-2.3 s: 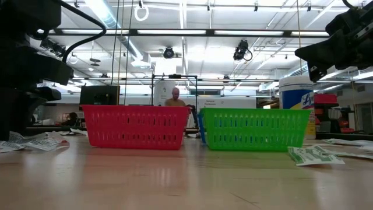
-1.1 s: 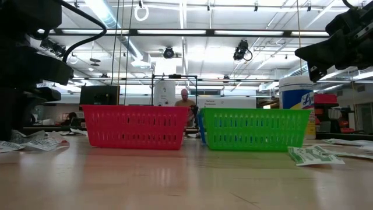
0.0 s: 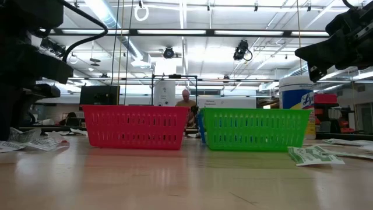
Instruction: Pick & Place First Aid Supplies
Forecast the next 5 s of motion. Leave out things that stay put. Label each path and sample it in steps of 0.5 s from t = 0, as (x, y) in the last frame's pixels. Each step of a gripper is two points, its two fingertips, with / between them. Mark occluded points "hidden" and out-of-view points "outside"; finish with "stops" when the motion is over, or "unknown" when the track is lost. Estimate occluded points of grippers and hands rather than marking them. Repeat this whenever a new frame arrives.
white gauze packet: (24, 135) (24, 133) (23, 132) (20, 94) (103, 65) (138, 86) (141, 133) (141, 139) stops
robot's left gripper: (9, 138)/(4, 139) (10, 137)/(4, 137) (8, 134)/(6, 134) (24, 100)/(22, 99) (99, 70)/(98, 70) (140, 83)/(139, 83) (144, 87)/(141, 84) (120, 87)/(113, 82) (63, 81)/(46, 73) (12, 91)/outside outside

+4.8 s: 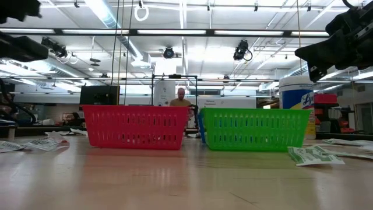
robot's left gripper: outside outside outside outside outside outside outside outside outside outside (90, 68)/(78, 61)

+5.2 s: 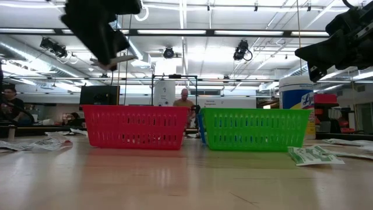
white packet with red marking: (115, 61) (146, 68) (148, 92) (146, 124) (146, 136) stops
robot's left gripper: (115, 70)/(109, 64) (141, 71)/(139, 66) (144, 98)/(142, 95) (139, 122)/(136, 121) (138, 123)/(135, 121) (137, 105)/(127, 97) (98, 71)/(71, 57) (66, 78)/(31, 64) (76, 85)/(61, 78) (99, 82)/(89, 77) (70, 73)/(52, 55)

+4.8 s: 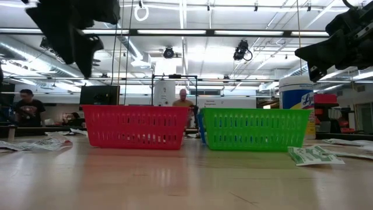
robot's left gripper: (88, 76)/(70, 63) (36, 70)/(33, 47) (10, 97)/(29, 90) (11, 127)/(32, 128) (14, 136)/(30, 139) (13, 143)/(28, 149) (14, 145)/(23, 148) stops

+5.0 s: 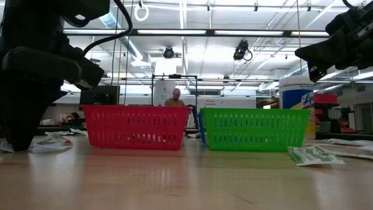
white printed packet: (12, 147) (13, 147) (13, 147) (13, 147) (13, 147) (13, 147) (13, 147) (13, 148) (10, 145) (5, 137) (2, 132)
white printed packet: (47, 143) (47, 143) (47, 143) (47, 143) (47, 143) (47, 143) (47, 143) (44, 144) (42, 142) (41, 141) (38, 144)
robot's left gripper: (16, 145)/(21, 148) (23, 135)/(30, 135) (25, 135)/(30, 135) (26, 136)/(29, 135) (28, 129)/(31, 129) (18, 139)/(19, 142) (21, 148)/(20, 154) (19, 150)/(19, 154) (19, 151)/(19, 153) (18, 138)/(18, 140) (4, 119)/(3, 120)

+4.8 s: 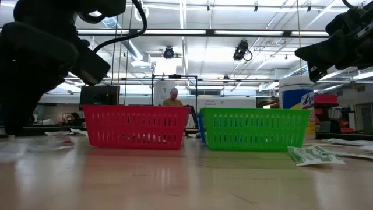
white printed packet: (2, 132) hidden hidden (139, 77) (150, 75) (160, 82) (158, 104) (157, 121) (155, 138) stops
robot's left gripper: (10, 130)/(10, 130) (6, 107)/(5, 107) (71, 93)/(76, 91) (126, 82)/(132, 79) (168, 62)/(172, 57) (170, 76)/(171, 71) (166, 101)/(166, 97) (164, 105)/(164, 101) (160, 108)/(160, 102) (147, 85)/(146, 70) (101, 54)/(87, 31)

